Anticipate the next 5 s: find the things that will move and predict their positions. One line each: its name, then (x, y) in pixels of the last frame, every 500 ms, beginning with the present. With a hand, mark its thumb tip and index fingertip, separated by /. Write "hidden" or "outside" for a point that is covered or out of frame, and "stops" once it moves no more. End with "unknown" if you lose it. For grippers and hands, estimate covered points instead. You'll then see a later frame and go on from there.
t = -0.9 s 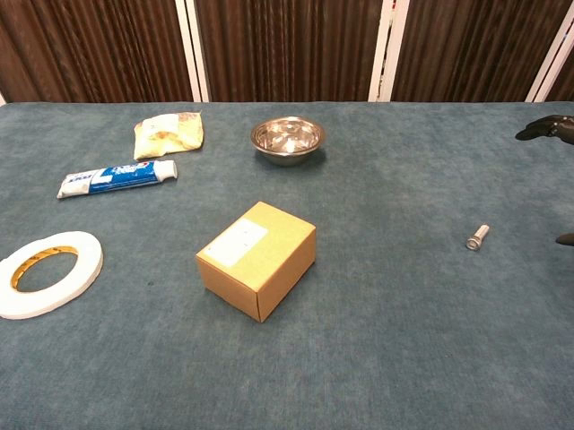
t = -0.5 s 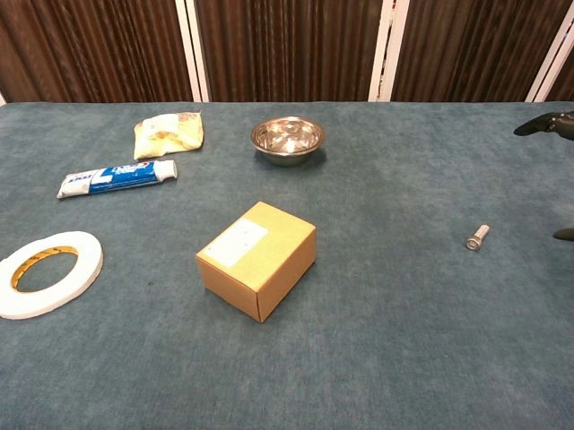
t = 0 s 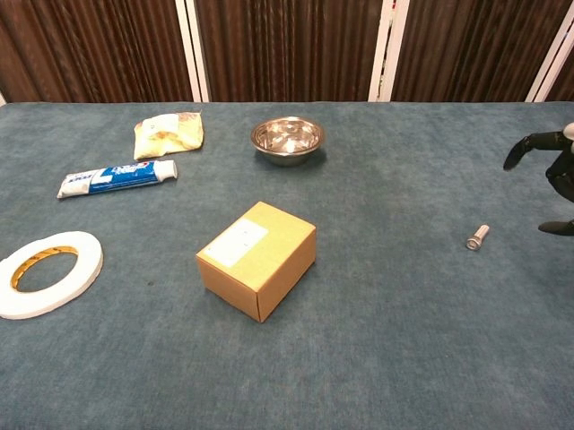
silver bolt: (478, 237) (478, 237) (474, 236) (467, 231) (467, 231) (468, 231) (470, 231) (473, 226) (478, 206) (474, 199) (473, 201)
robot hand: (540, 228)/(506, 168) (506, 232)/(490, 203) (479, 240)/(468, 217) (467, 237)/(458, 215) (472, 236)/(465, 219) (476, 236)/(471, 224) (479, 234)/(477, 225) (483, 228)/(481, 218) (489, 205)/(486, 196) (485, 196)/(480, 187) (483, 198)/(476, 189)

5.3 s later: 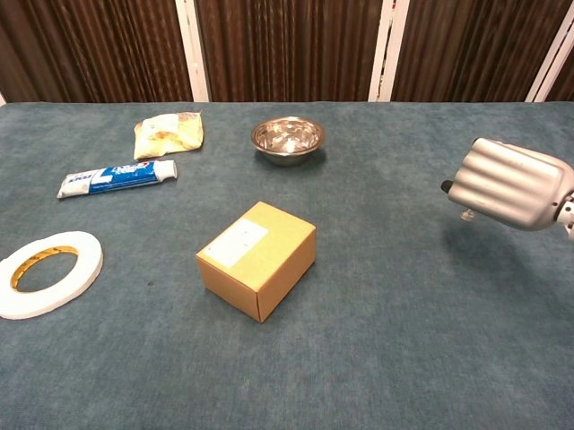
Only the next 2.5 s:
silver bolt: (474, 203) (479, 213) (482, 218) stops
robot hand: (483, 201)/(475, 192) (488, 210)/(480, 202) (493, 211)/(480, 202) (512, 204)/(469, 173) (523, 194)/(470, 141) outside

